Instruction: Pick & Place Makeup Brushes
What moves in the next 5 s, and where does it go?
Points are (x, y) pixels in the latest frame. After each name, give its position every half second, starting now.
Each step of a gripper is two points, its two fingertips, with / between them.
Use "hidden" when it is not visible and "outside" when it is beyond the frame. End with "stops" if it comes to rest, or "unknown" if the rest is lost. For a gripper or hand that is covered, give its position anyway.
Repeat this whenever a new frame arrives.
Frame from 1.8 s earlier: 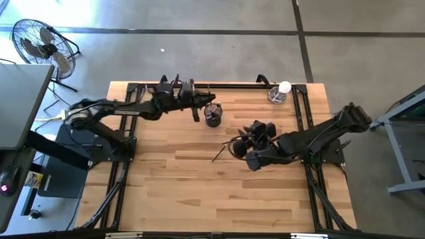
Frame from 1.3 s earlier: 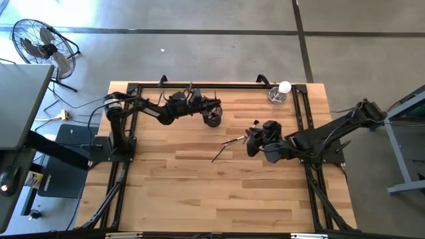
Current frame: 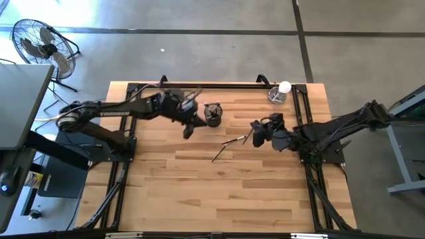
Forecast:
black makeup brush with dark bristles: (250, 133) (250, 133) (250, 133) (250, 133) (252, 135) (258, 144) (244, 130) (224, 111) (215, 110) stops
robot's left gripper: (208, 123)/(208, 123) (187, 133)/(187, 133) (184, 137)/(184, 137) (182, 138)/(182, 138) (182, 138)/(182, 138) (182, 138)/(182, 138) (182, 139)/(182, 139) (182, 138)/(182, 138) (182, 138)/(182, 138) (184, 134)/(184, 134) (186, 135)/(186, 139)
robot's right gripper: (250, 124)/(251, 124) (237, 117)/(237, 117) (253, 118)/(256, 119) (255, 123)/(261, 126) (257, 124)/(261, 126) (256, 136)/(257, 136) (248, 135)/(248, 135) (218, 100)/(218, 100) (215, 108)/(215, 108) (224, 112)/(226, 109) (244, 132)/(244, 132)

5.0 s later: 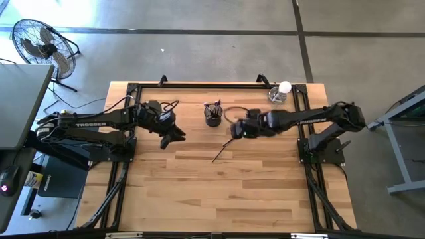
black makeup brush with rose-gold ferrule: (233, 139) (233, 139) (233, 139) (233, 139) (234, 139) (238, 141) (247, 147) hidden (248, 151) stops
robot's left gripper: (186, 135)/(186, 139) (179, 146)/(178, 149) (176, 148)/(176, 151) (174, 149)/(174, 152) (174, 149)/(173, 152) (174, 149)/(173, 152) (177, 145)/(176, 148) (184, 140)/(184, 143) (188, 141)/(189, 143) (190, 140)/(191, 142) (192, 142)/(193, 144)
robot's right gripper: (244, 132)/(244, 132) (237, 147)/(237, 147) (243, 130)/(244, 130) (241, 128)/(245, 130) (242, 133)/(245, 135) (244, 134)/(246, 135) (240, 141)/(240, 141) (237, 143)/(237, 143) (235, 145)/(235, 145) (235, 153)/(235, 150) (235, 153)/(235, 148)

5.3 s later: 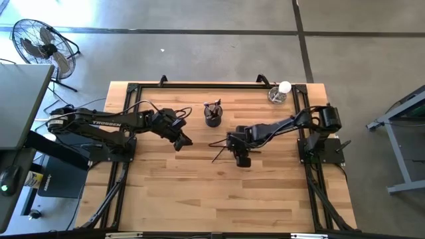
black makeup brush with rose-gold ferrule: (248, 151) (248, 152) (246, 150) (231, 143) (227, 139) (224, 137) (220, 137) (208, 126) (199, 113) (205, 107) (214, 110)
robot's left gripper: (192, 142)/(193, 144) (194, 140)/(195, 142) (195, 140)/(196, 142) (211, 136)/(211, 144) (227, 126)/(227, 136) (231, 132)/(232, 138) (228, 138)/(229, 139) (218, 127)/(218, 127) (201, 106)/(201, 106) (207, 101)/(207, 102) (214, 103)/(215, 105)
robot's right gripper: (237, 153)/(237, 149) (236, 153)/(236, 152) (234, 147)/(234, 147) (222, 136)/(222, 136) (219, 128)/(219, 128) (220, 127)/(220, 127) (221, 130)/(221, 127) (224, 136)/(226, 131) (231, 138)/(233, 134) (232, 130)/(235, 126) (234, 126)/(237, 123)

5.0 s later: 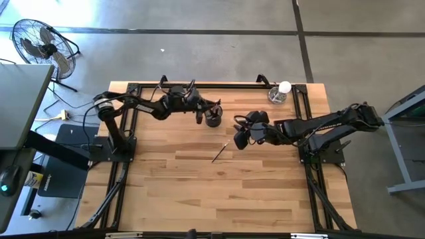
thin black makeup brush: (220, 152) (220, 152) (220, 152) (220, 152) (220, 152) (220, 152) (220, 152) (221, 153) (226, 159) (230, 164) (233, 162)
robot's left gripper: (214, 103)/(215, 105) (220, 97)/(221, 102) (220, 102)/(221, 107) (202, 107)/(203, 109) (193, 138)/(194, 139) (182, 146)/(182, 147) (180, 154)/(180, 154) (176, 159)/(176, 159) (175, 159)/(175, 159) (175, 159)/(175, 159) (178, 154)/(178, 154)
robot's right gripper: (234, 126)/(237, 123) (235, 124)/(239, 121) (234, 129)/(237, 125) (235, 133)/(238, 129) (232, 133)/(234, 130) (215, 135)/(215, 135) (227, 138)/(228, 138) (227, 142)/(232, 143) (231, 144)/(232, 144) (227, 152)/(227, 152) (226, 152)/(226, 152)

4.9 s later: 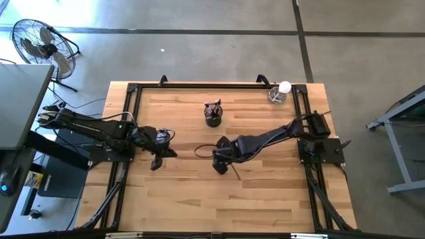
thin black makeup brush: (234, 169) (229, 136) (224, 104) (220, 107) (216, 112) stops
robot's left gripper: (177, 156)/(177, 156) (182, 143)/(182, 143) (186, 132)/(186, 132) (191, 133)/(191, 133) (191, 131)/(191, 131) (188, 136)/(188, 136) (173, 141)/(173, 141) (165, 145)/(165, 145) (167, 144)/(167, 144) (168, 135)/(168, 135) (170, 136)/(170, 136)
robot's right gripper: (226, 154)/(226, 154) (229, 140)/(229, 140) (223, 105)/(223, 105) (220, 105)/(220, 105) (220, 108)/(221, 104) (216, 112)/(217, 108) (214, 126)/(214, 126) (213, 129)/(213, 129) (213, 129)/(213, 129) (213, 131)/(213, 131) (216, 135)/(216, 135)

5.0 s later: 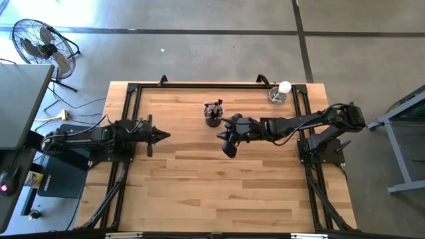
robot's left gripper: (170, 136)/(170, 136) (167, 127)/(167, 127) (169, 133)/(169, 133) stops
robot's right gripper: (216, 136)/(216, 136) (229, 141)/(229, 141) (244, 134)/(244, 134) (255, 137)/(255, 137) (265, 139)/(265, 139) stops

